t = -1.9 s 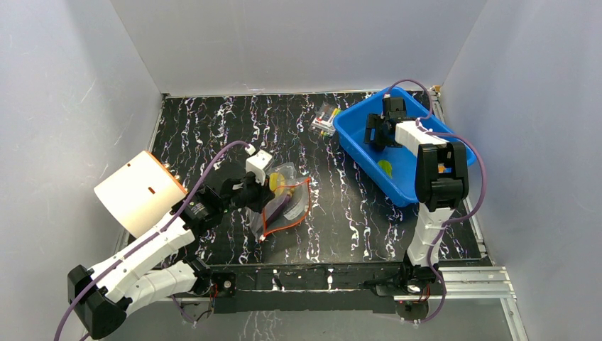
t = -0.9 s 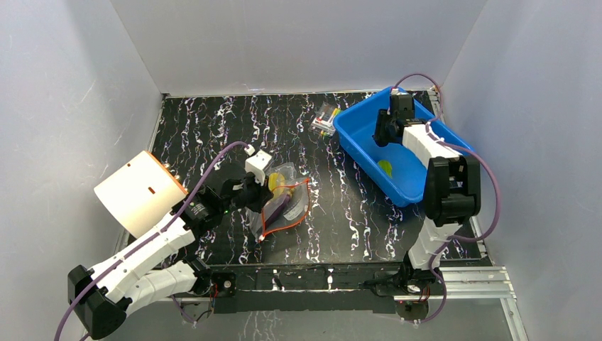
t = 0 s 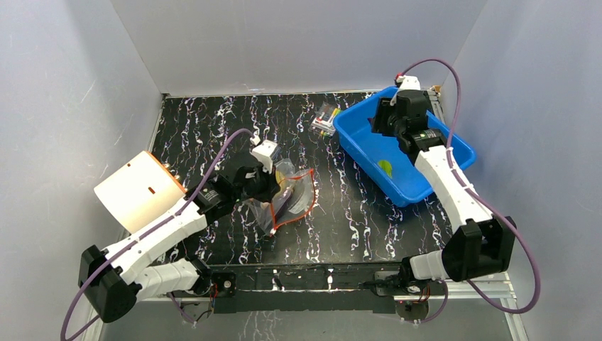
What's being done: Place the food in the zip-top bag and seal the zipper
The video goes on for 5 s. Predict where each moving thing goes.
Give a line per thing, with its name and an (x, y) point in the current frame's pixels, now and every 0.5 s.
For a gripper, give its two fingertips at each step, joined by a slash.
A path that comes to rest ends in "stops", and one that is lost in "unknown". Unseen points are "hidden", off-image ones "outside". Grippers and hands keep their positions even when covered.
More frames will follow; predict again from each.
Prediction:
dark red plum: (374, 122) (338, 142) (306, 174) (297, 183) stops
robot's left gripper: (279, 187)/(279, 187) (286, 178)/(286, 178) (289, 173)/(289, 173) (289, 172)/(289, 172) (287, 173)/(287, 173) (282, 174)/(282, 174) (277, 177)/(277, 177) stops
robot's right gripper: (374, 121)/(385, 122) (342, 138)/(352, 137) (312, 174)/(321, 170) (298, 184)/(307, 180) (292, 184)/(305, 179) (291, 182)/(309, 174) (312, 143)/(333, 136) (370, 127)/(388, 128) (367, 138)/(389, 140) (363, 148)/(379, 150) (367, 142)/(381, 144)

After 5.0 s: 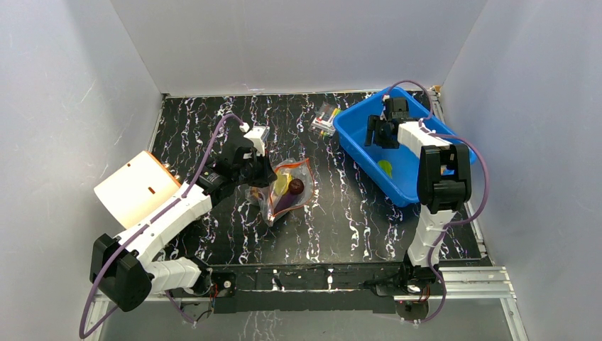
orange fried chicken piece: (434, 163) hidden hidden hidden hidden hidden hidden hidden (427, 177) hidden hidden
robot's left gripper: (276, 177)/(276, 177) (274, 174)/(274, 174) (268, 177)/(268, 177) (268, 180)/(268, 180) (268, 181)/(268, 181) (268, 181)/(268, 181) (267, 181)/(267, 181) (266, 180)/(266, 180) stops
robot's right gripper: (366, 144)/(380, 145) (363, 129)/(381, 129) (356, 149)/(372, 147) (359, 154)/(365, 154) (357, 143)/(362, 144) (356, 133)/(364, 137) (356, 115)/(373, 129) (378, 131)/(390, 151) (371, 147)/(381, 168) (369, 156)/(379, 174) (372, 156)/(378, 167)

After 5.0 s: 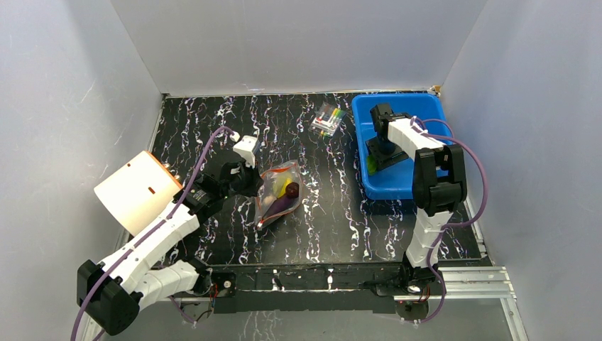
green star fruit: (373, 164) (374, 163) (371, 155) (368, 146) (342, 151) (304, 165) (287, 181) (286, 190) (285, 193) stops
robot's left gripper: (262, 181)/(262, 181) (261, 182)/(261, 182) (264, 177)/(264, 177) (269, 170)/(269, 170) (270, 165)/(270, 165) (271, 166)/(271, 166) (271, 165)/(271, 165) (271, 165)/(271, 165) (271, 166)/(271, 166) stops
robot's right gripper: (371, 157)/(378, 169) (376, 154)/(382, 165) (388, 143)/(395, 154) (390, 132)/(399, 144) (349, 135)/(360, 143) (308, 150)/(319, 157) (284, 166)/(296, 172) (279, 170)/(294, 178) (279, 169)/(295, 175) (298, 162)/(321, 160) (355, 138)/(375, 148)

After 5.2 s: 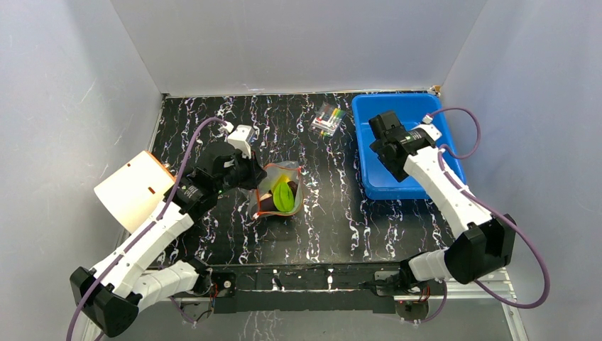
clear zip-top bag with orange zipper: (277, 190) (277, 191) (277, 191) (277, 192) (277, 192) (277, 193) (273, 194) (268, 193) stops
dark red plum: (291, 187) (291, 188) (291, 188) (291, 188) (291, 189) (290, 189) (287, 190) (281, 190) stops
green star fruit: (283, 197) (283, 197) (283, 198) (283, 198) (283, 199) (283, 200) (280, 200) (274, 201) stops
orange fried chicken piece: hidden hidden hidden hidden hidden (391, 146) (353, 159) (326, 169) stops
blue plastic bin: (407, 146) (407, 146) (402, 145) (393, 144) (387, 143) (366, 142) (360, 147) (364, 156) stops
purple eggplant: (274, 203) (274, 204) (274, 204) (274, 205) (274, 206) (273, 207) (268, 207) (261, 206) stops
robot's left gripper: (266, 173)/(266, 173) (265, 174)/(265, 174) (265, 175)/(265, 175) (265, 176)/(265, 176) (265, 177)/(265, 177) (262, 178)/(262, 178) (254, 176)/(254, 176) (250, 175)/(250, 175) stops
robot's right gripper: (381, 154)/(396, 172) (397, 172)/(408, 189) (401, 188)/(405, 196) (408, 185)/(410, 188) (412, 178)/(414, 181) (403, 165)/(406, 167) (404, 171)/(407, 173) (410, 181)/(413, 184) (419, 164)/(430, 177) (378, 147)/(391, 157) (340, 157)/(354, 168)

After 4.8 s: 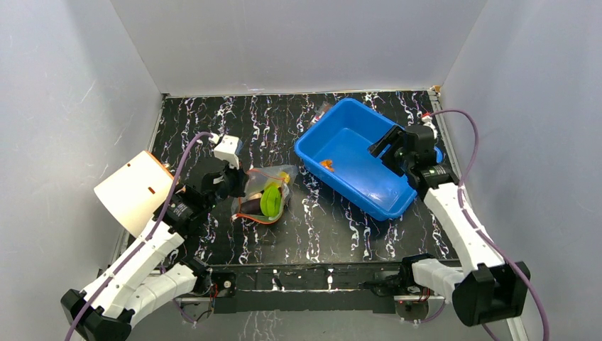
orange fried chicken piece: (326, 167) (326, 167) (326, 167) hidden hidden (341, 160) stops
robot's right gripper: (369, 149)/(382, 159) (331, 162)/(345, 174) (312, 157)/(326, 172) (309, 165)/(321, 174) (326, 168)/(333, 173) (353, 153)/(360, 157) (348, 144)/(363, 151) (338, 148)/(355, 155) (343, 150)/(353, 153) stops

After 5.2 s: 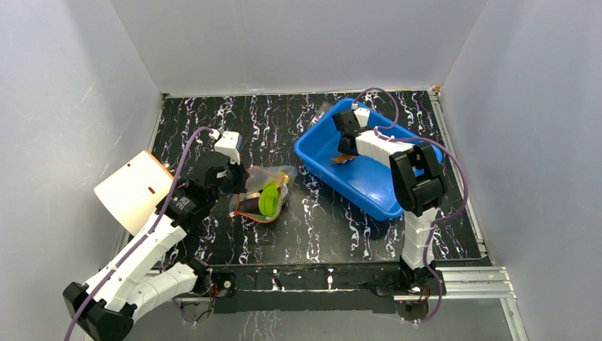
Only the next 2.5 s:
robot's right gripper: (347, 150)/(349, 150) (356, 145)/(357, 145) (357, 136)/(365, 138) (352, 154)/(363, 156) (349, 149)/(361, 153) (340, 133)/(358, 139)

